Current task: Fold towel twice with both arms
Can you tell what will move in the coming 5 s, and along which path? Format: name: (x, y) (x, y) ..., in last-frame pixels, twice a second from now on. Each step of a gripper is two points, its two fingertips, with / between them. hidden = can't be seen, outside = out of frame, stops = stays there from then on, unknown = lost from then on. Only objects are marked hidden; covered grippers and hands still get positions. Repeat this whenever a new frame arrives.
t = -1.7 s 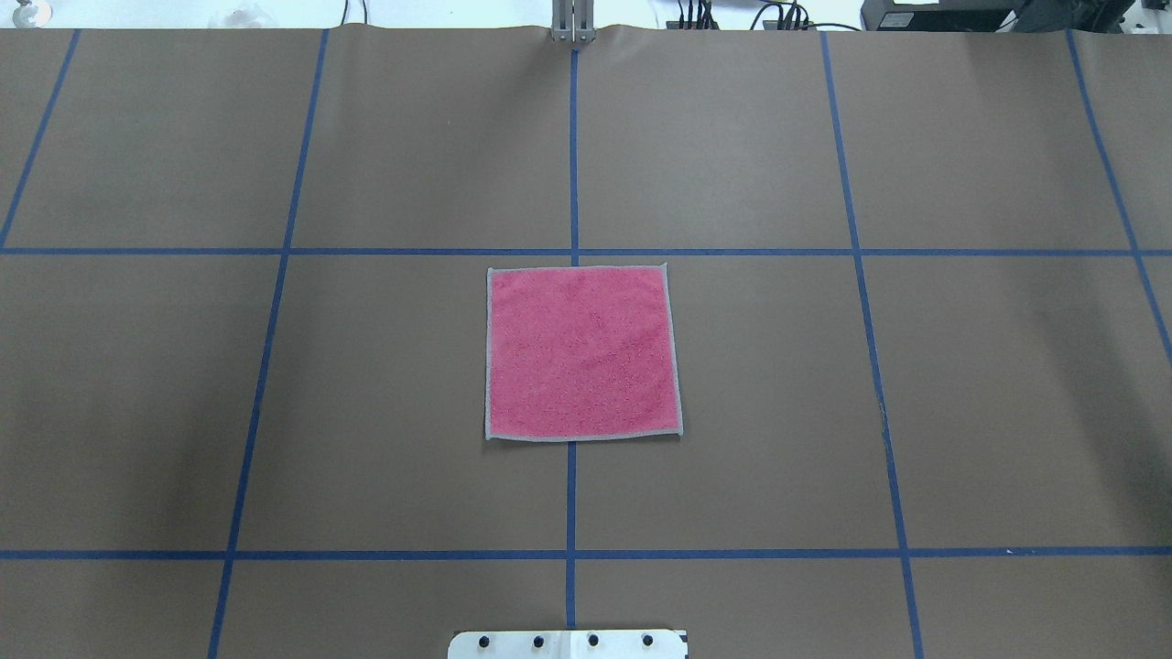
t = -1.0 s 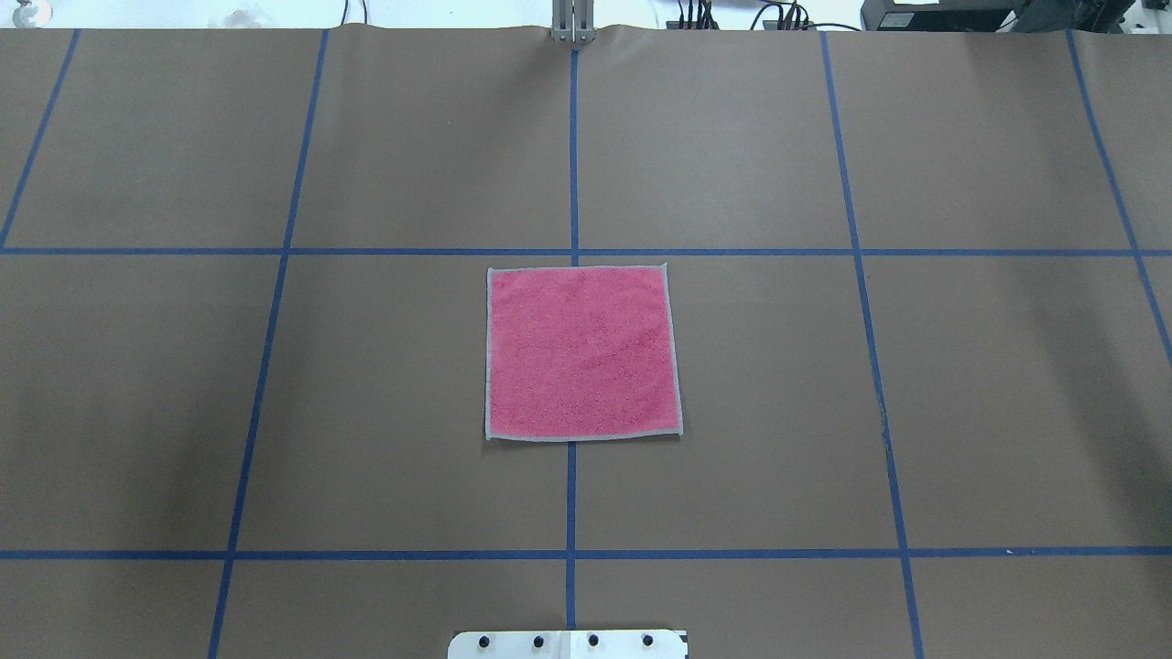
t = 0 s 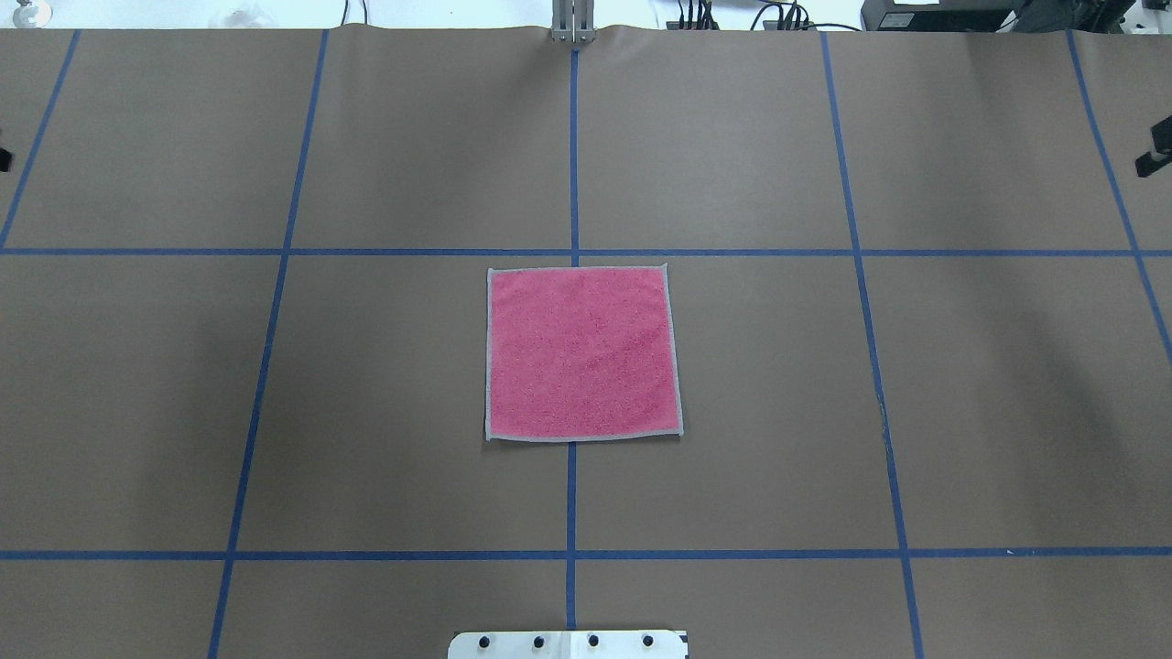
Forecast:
robot's left gripper: outside (196, 217)/(263, 207) (382, 307)/(444, 278) (462, 399)/(523, 366) (475, 441)/(536, 411) (480, 454)/(535, 427) (494, 450)/(527, 435) (512, 443)/(527, 435) (519, 435)/(522, 434) (488, 430)/(527, 411) (471, 434)/(530, 404)
robot's right gripper: (1147, 172)/outside (1000, 157)/(1074, 165) (905, 191)/(971, 195) (881, 205)/(947, 213) (871, 210)/(937, 219) stops

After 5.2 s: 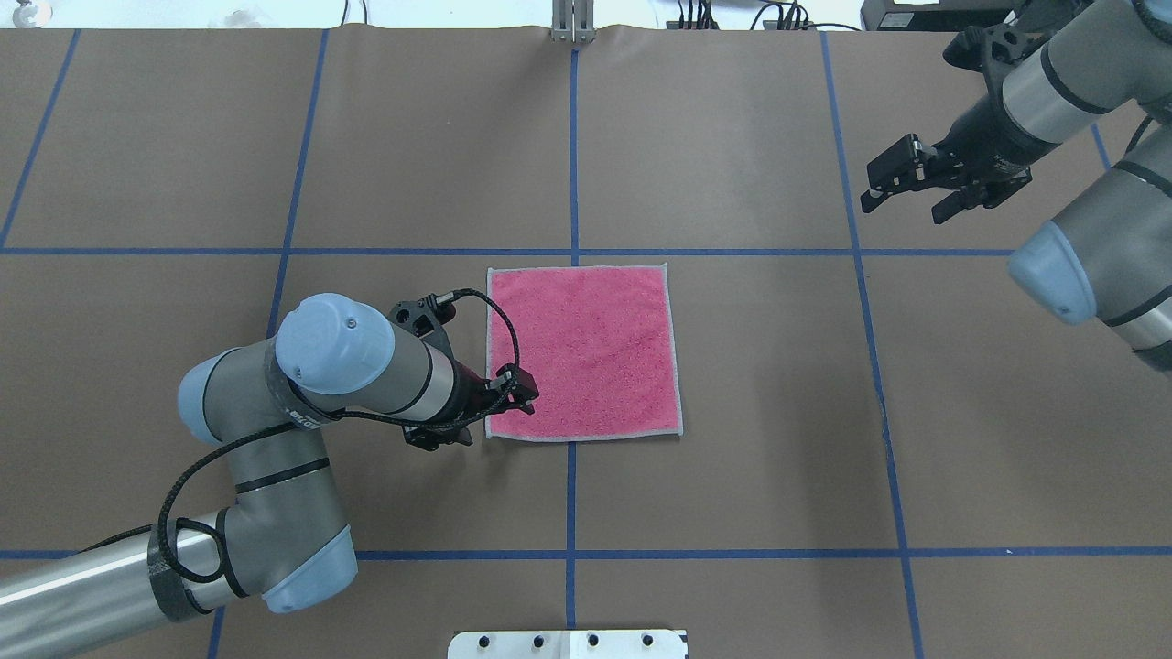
robot's left gripper: (473, 437)/(530, 409) (477, 443)/(531, 416) (482, 444)/(531, 420) (489, 444)/(529, 425) (510, 434)/(516, 431) (515, 427)/(515, 427) (517, 398)/(517, 398) (505, 370)/(506, 370) stops
robot's right gripper: (865, 208)/(931, 218) (865, 208)/(931, 218) (865, 208)/(931, 218) (865, 208)/(931, 218) (865, 208)/(931, 218) (861, 211)/(927, 222) (796, 247)/(863, 264) (747, 283)/(813, 302) (692, 315)/(757, 341) (632, 356)/(694, 393) (631, 368)/(688, 414)

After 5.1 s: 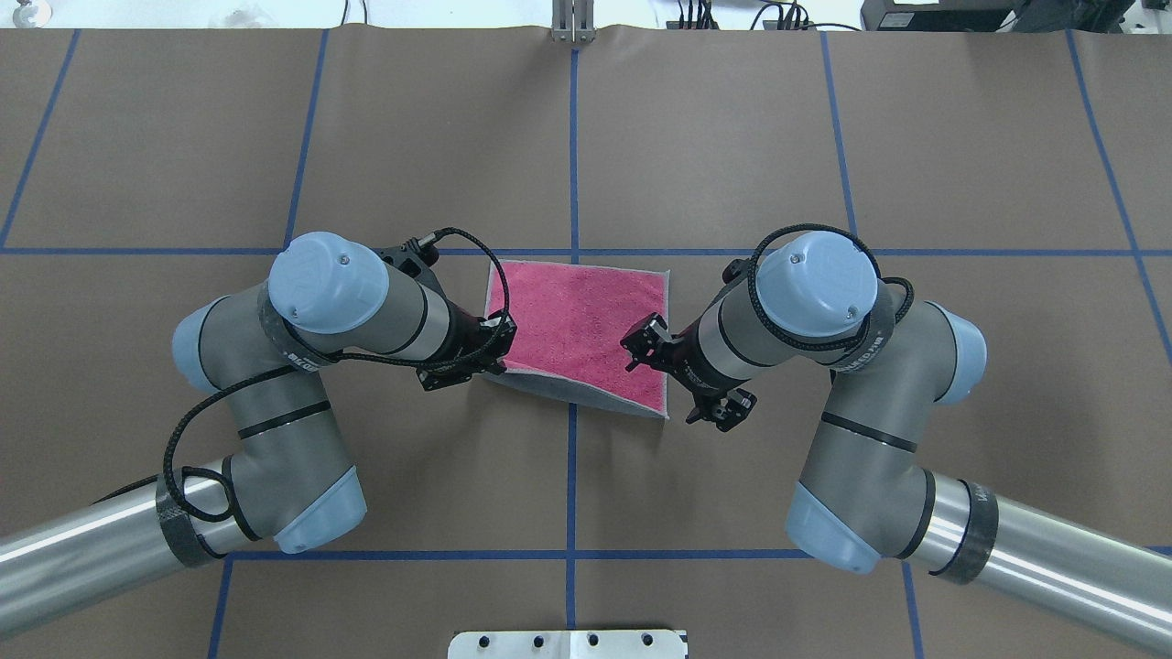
pink and grey towel: (579, 335) (579, 335) (579, 335) (579, 333) (577, 333) (577, 329) (576, 322) (575, 315) (575, 311) stops
robot's left gripper: (501, 368)/(502, 367) (500, 368)/(501, 368) (499, 369)/(499, 369) (498, 369)/(498, 368) (498, 368)/(498, 368) (499, 361)/(499, 360) (495, 344)/(495, 344) (492, 330)/(492, 330) (500, 314)/(500, 314) (507, 293)/(507, 293) (503, 282)/(504, 282)
robot's right gripper: (633, 369)/(688, 416) (631, 383)/(680, 435) (636, 392)/(682, 442) (638, 393)/(665, 429) (650, 407)/(651, 408) (646, 396)/(646, 397) (660, 351)/(660, 352) (652, 320)/(653, 320) (656, 301)/(656, 302) (655, 287)/(655, 288) (654, 275)/(654, 276)

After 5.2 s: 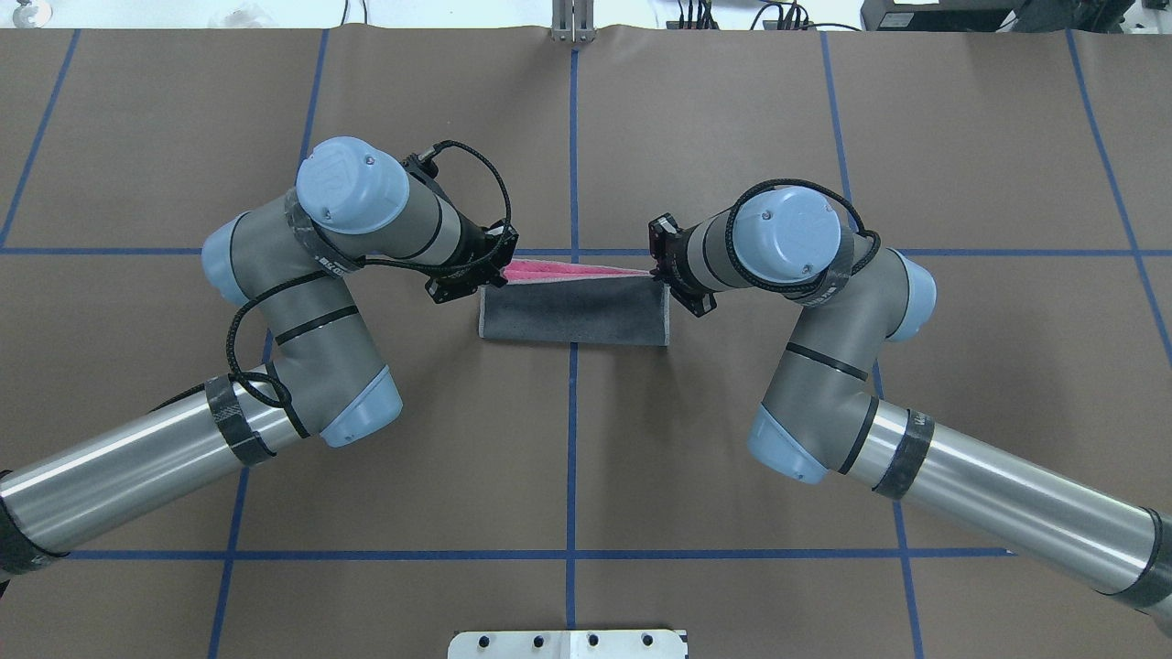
robot's left gripper: (502, 282)/(502, 281) (503, 282)/(507, 279) (492, 290)/(531, 256) (480, 266)/(530, 220) (441, 231)/(496, 189) (420, 219)/(478, 180) stops
robot's right gripper: (658, 274)/(658, 274) (657, 271)/(658, 273) (646, 243)/(670, 289) (646, 244)/(681, 300) (668, 282)/(715, 330) (658, 316)/(715, 353) (645, 325)/(702, 358) (631, 323)/(688, 350) (630, 310)/(687, 336) (638, 302)/(691, 327) (639, 304)/(686, 327)

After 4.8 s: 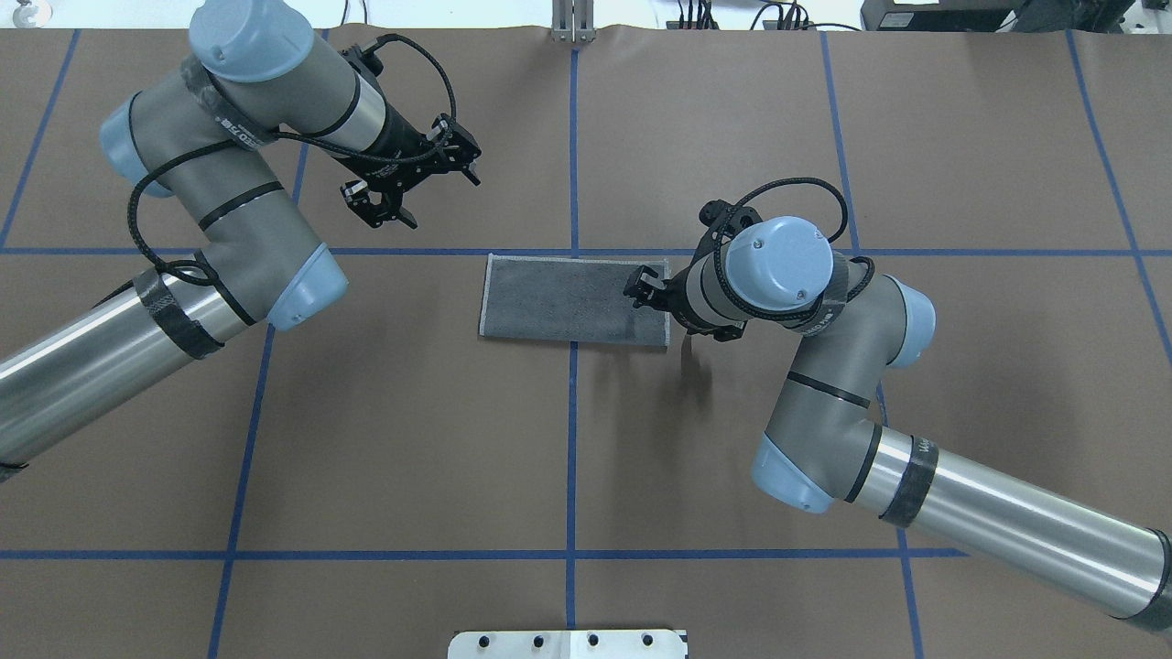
pink and grey towel: (575, 300) (574, 300) (573, 300) (571, 304) (566, 313) (542, 354) (525, 372) (512, 377) (500, 383) stops
robot's left gripper: (417, 223)/(475, 184) (417, 223)/(474, 185) (417, 222)/(474, 183) (417, 219)/(474, 180) (417, 219)/(474, 179) (415, 217)/(473, 178) (409, 220)/(466, 181) (408, 220)/(465, 180) (406, 215)/(463, 175) (366, 242)/(424, 201) (362, 289)/(420, 247)
robot's right gripper: (640, 303)/(688, 327) (639, 307)/(680, 328) (642, 313)/(669, 327) (647, 325)/(649, 325) (628, 345)/(629, 346) (558, 403)/(559, 404) (483, 416)/(484, 416) (464, 411)/(471, 414) (440, 386)/(493, 413) (530, 312)/(592, 350) (621, 252)/(681, 287)

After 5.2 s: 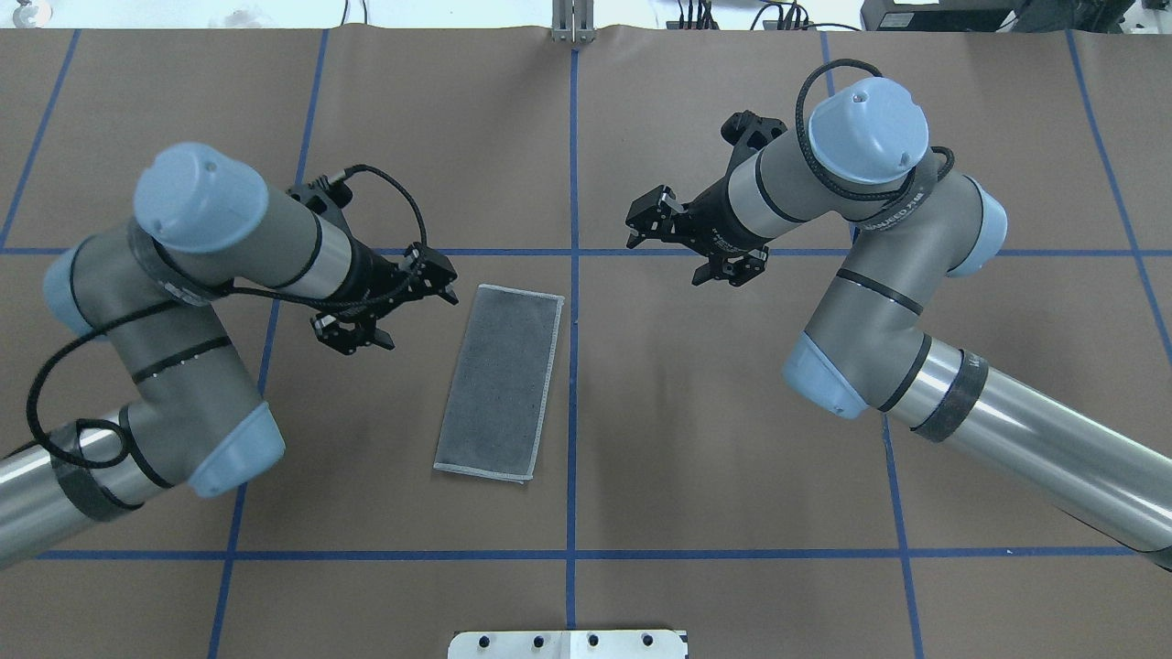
pink and grey towel: (500, 383) (500, 383) (500, 383) (500, 383) (500, 383) (500, 383) (500, 383) (501, 383) (504, 382) (509, 373) (516, 348)
robot's left gripper: (393, 340)/(452, 300) (422, 429)/(483, 396) (427, 460)/(487, 432) (430, 460)/(483, 436) (423, 463)/(474, 440) (432, 463)/(470, 446) (438, 462)/(472, 447) (450, 458)/(467, 451) (473, 453)/(474, 452) (497, 405)/(498, 404) (512, 335)/(513, 334)

